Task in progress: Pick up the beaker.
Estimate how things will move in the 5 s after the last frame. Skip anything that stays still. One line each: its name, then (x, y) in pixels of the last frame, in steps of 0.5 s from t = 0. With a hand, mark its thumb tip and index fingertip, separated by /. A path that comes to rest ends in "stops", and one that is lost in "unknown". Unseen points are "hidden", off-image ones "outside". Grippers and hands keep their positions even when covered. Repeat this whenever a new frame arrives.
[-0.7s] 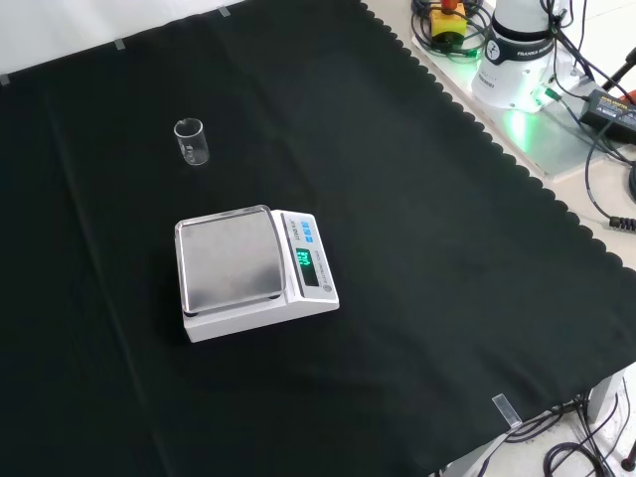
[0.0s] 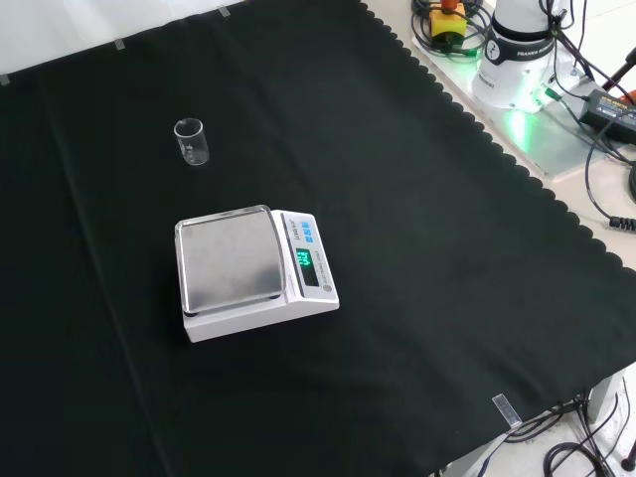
white and black robot hand: outside outside outside outside outside (112, 13)/(175, 30) (117, 39)/(177, 56) (122, 65)/(178, 82) (132, 87)/(185, 103) (143, 104)/(194, 120) (147, 117)/(200, 131)

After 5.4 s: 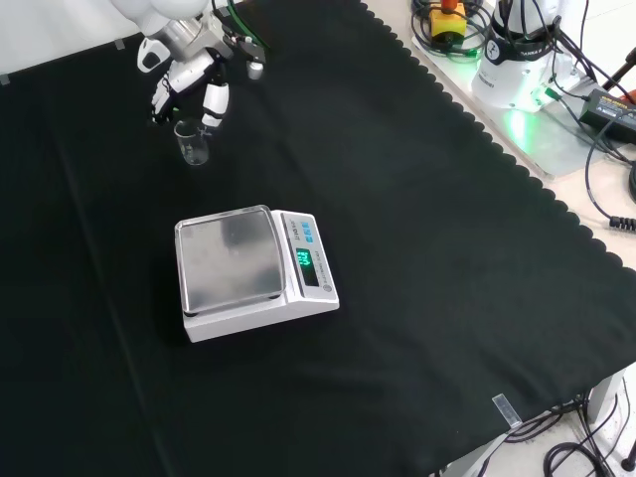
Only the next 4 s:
clear glass beaker: (192, 142) (192, 142) (192, 142) (193, 142) (196, 142) (197, 139) (194, 135) (190, 130) (187, 125)
white and black robot hand: (152, 123)/(205, 136) (161, 132)/(211, 140) (160, 141)/(211, 150) (166, 142)/(209, 147) (174, 143)/(210, 147) (174, 141)/(210, 145) (171, 136)/(208, 140) (166, 130)/(206, 135) (162, 124)/(203, 130)

